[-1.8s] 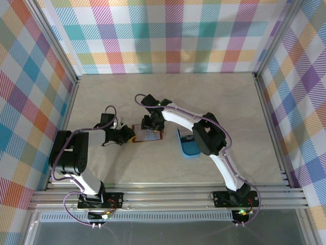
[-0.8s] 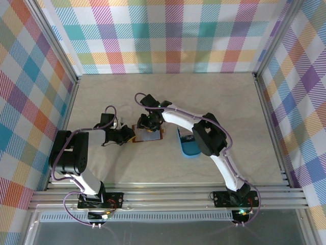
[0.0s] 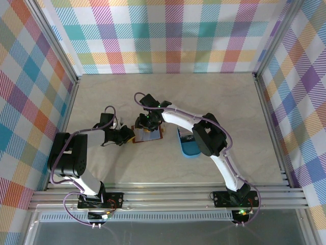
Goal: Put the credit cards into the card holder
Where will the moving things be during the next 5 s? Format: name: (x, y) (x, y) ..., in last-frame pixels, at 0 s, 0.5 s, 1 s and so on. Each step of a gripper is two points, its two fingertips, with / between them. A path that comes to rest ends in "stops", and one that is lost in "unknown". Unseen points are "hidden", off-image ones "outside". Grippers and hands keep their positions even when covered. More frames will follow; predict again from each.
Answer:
robot's left gripper: (134, 137)/(135, 136) (133, 136)/(134, 135) (132, 136)/(133, 135) (131, 133)/(132, 132) (142, 125)/(145, 125) (158, 127)/(165, 134) (162, 120)/(168, 132) (160, 124)/(166, 137) (159, 126)/(165, 138) stops
robot's right gripper: (138, 129)/(144, 130) (137, 129)/(143, 130) (134, 127)/(140, 128) (143, 120)/(150, 119) (180, 118)/(189, 111) (190, 134)/(196, 121) (196, 134)/(197, 119) (193, 136)/(191, 122) (191, 139)/(187, 125) stops

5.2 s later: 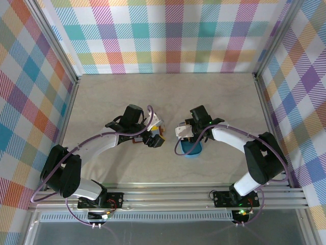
blue oval tray: (190, 140) (190, 139) (190, 138) (189, 137) (188, 136) (188, 134) stops
robot's left gripper: (158, 129)/(165, 140) (158, 129)/(165, 140) (158, 128)/(165, 140) (159, 128)/(165, 140) (158, 129)/(165, 141) (158, 129)/(165, 141) (158, 127)/(165, 139) (155, 111)/(164, 118) (157, 115)/(163, 114) (159, 116)/(165, 113) (165, 118)/(166, 117)
robot's right gripper: (191, 137)/(188, 125) (191, 135)/(188, 126) (190, 134)/(189, 126) (190, 133)/(189, 128) (190, 131)/(189, 128) (191, 131)/(191, 131) (188, 127)/(188, 126) (176, 111)/(176, 111) (175, 112)/(175, 112) stops

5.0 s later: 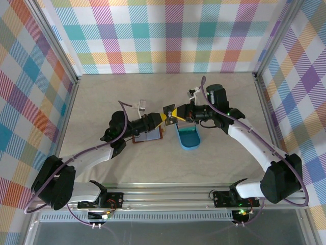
black VIP credit card: (170, 115) (171, 114) (168, 114) (168, 114) (168, 114) (168, 115) (165, 123) (158, 127) (152, 128) (150, 130) (149, 130)
robot's left gripper: (165, 118)/(166, 117) (168, 116)/(168, 116) (164, 116)/(164, 116) (164, 117)/(164, 117) (165, 116)/(165, 116) (156, 118)/(158, 115) (130, 130)/(137, 122) (127, 135)/(135, 126) (128, 138)/(135, 131) (130, 137)/(136, 131) (132, 136)/(137, 132)
robot's right gripper: (173, 114)/(174, 114) (173, 113)/(175, 114) (173, 114)/(175, 116) (172, 114)/(173, 115) (173, 116)/(173, 116) (173, 116)/(174, 116) (172, 125)/(172, 125) (164, 129)/(164, 129) (156, 129)/(156, 129) (153, 132)/(154, 132) (152, 132)/(153, 132)

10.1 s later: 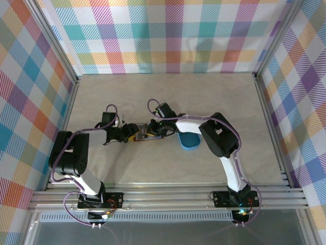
robot's right gripper: (147, 133)/(147, 134) (149, 129)/(154, 130) (146, 128)/(151, 128) (146, 130)/(151, 130) (145, 130)/(151, 130) (145, 130)/(149, 130) (145, 131)/(147, 131) (145, 130)/(148, 130) (145, 130)/(148, 130) (143, 131)/(146, 131) (145, 125)/(148, 125)

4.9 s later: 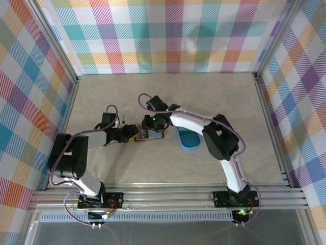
robot's left gripper: (136, 135)/(139, 132) (132, 134)/(135, 131) (133, 136)/(136, 134) (133, 136)/(137, 134) (133, 136)/(137, 134) (133, 137)/(137, 135) (133, 138)/(137, 135) (133, 138)/(137, 135) (133, 138)/(137, 136) (131, 135)/(135, 133) (130, 131)/(134, 128)
robot's right gripper: (145, 127)/(148, 128) (144, 122)/(148, 123) (145, 129)/(150, 129) (144, 129)/(149, 129) (144, 130)/(149, 130) (144, 131)/(147, 131) (144, 132)/(146, 132) (144, 132)/(145, 132) (142, 132)/(144, 132) (149, 128)/(154, 128) (172, 119)/(179, 118)

